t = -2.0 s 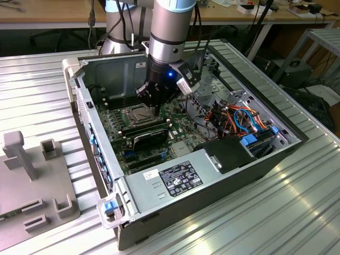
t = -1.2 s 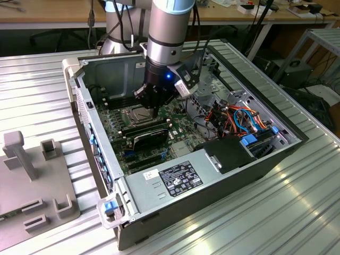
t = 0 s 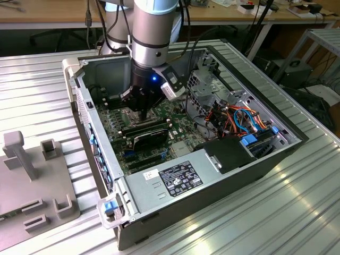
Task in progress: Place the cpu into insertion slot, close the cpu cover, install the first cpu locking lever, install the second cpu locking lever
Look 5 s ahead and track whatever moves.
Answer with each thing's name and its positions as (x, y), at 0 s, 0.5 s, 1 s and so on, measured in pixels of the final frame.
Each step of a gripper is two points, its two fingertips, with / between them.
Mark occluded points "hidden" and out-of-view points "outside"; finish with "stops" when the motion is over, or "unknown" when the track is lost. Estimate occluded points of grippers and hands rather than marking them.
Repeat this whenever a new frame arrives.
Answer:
gripper: (143, 118)/(142, 118) (140, 119)/(140, 119) (139, 119)/(139, 119) (139, 120)/(139, 120) (137, 120)/(137, 121) (136, 121)/(135, 121) (135, 122)/(135, 122) stops

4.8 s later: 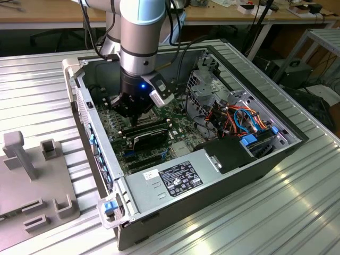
gripper: (134, 123)/(134, 123) (134, 124)/(134, 124) (134, 124)/(134, 124) (134, 123)/(134, 123) (133, 122)/(133, 122) (133, 120)/(132, 121) (133, 120)/(132, 120) (133, 119)/(132, 119) (133, 114)/(133, 114) (135, 112)/(134, 112) (140, 110)/(139, 110)

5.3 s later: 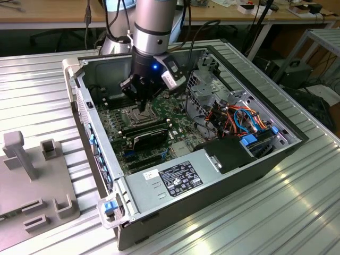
gripper: (142, 109)/(142, 109) (144, 108)/(143, 108) (149, 109)/(148, 109) (151, 113)/(150, 113) (151, 116)/(150, 116) (150, 117)/(150, 117) (148, 118)/(147, 118) (147, 119)/(147, 119) (145, 119)/(145, 119) stops

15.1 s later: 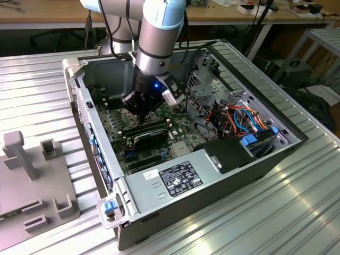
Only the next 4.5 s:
gripper: (140, 121)/(140, 121) (140, 122)/(140, 122) (140, 122)/(140, 122) (140, 120)/(140, 121) (140, 119)/(140, 119) (141, 116)/(141, 116) (142, 110)/(142, 110) stops

